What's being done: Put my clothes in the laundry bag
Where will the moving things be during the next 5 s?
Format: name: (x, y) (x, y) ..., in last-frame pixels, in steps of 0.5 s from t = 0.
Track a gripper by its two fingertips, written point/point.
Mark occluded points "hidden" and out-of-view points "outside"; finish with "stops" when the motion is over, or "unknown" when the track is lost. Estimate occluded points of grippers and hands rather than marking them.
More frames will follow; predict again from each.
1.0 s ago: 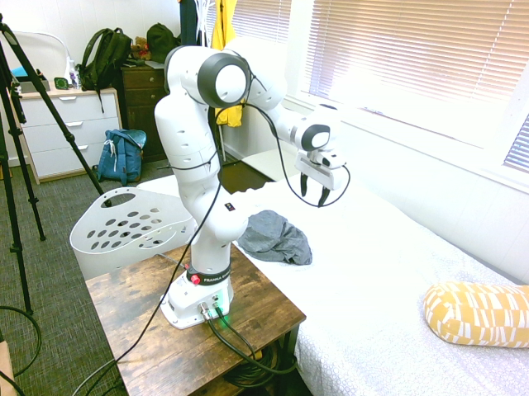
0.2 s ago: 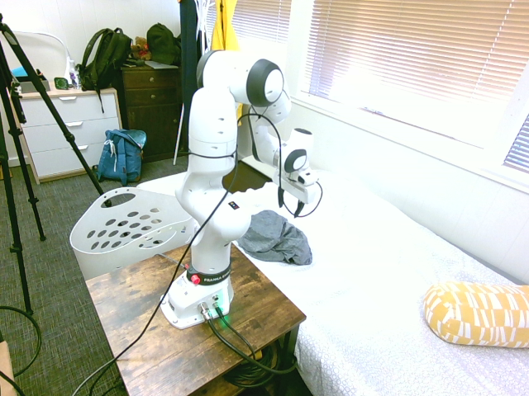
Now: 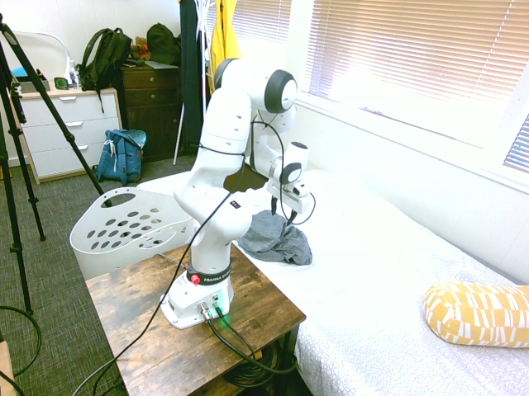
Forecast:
gray garment: (274, 238) (274, 238) (274, 239) (273, 240) (273, 240) (273, 241) (273, 238) (262, 217) (219, 189) (142, 167) (112, 188)
gripper: (288, 225)/(275, 215) (279, 245)/(266, 234) (268, 254)/(255, 244) (266, 253)/(252, 243) (264, 252)/(255, 246) (261, 252)/(258, 249) (257, 240)/(257, 240) (255, 197)/(255, 197) (217, 151)/(216, 151) (124, 101)/(123, 101) (101, 155)/(100, 155)

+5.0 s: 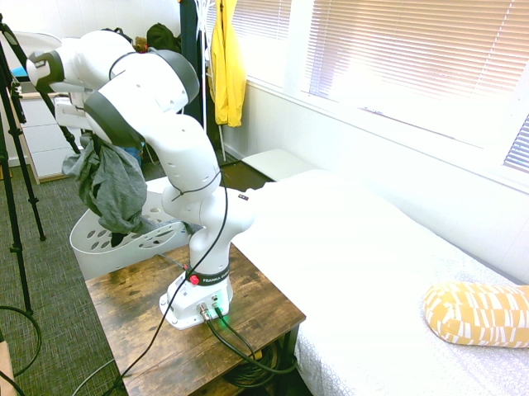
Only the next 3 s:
gray garment: (112, 188) (108, 215) hidden hidden hidden hidden hidden
gripper: (101, 155)/(100, 155) (100, 192)/(99, 191) (107, 193)/(101, 192) (138, 187)/(125, 185) (172, 191)/(155, 186) (214, 186)/(198, 181) (300, 209)/(283, 202)

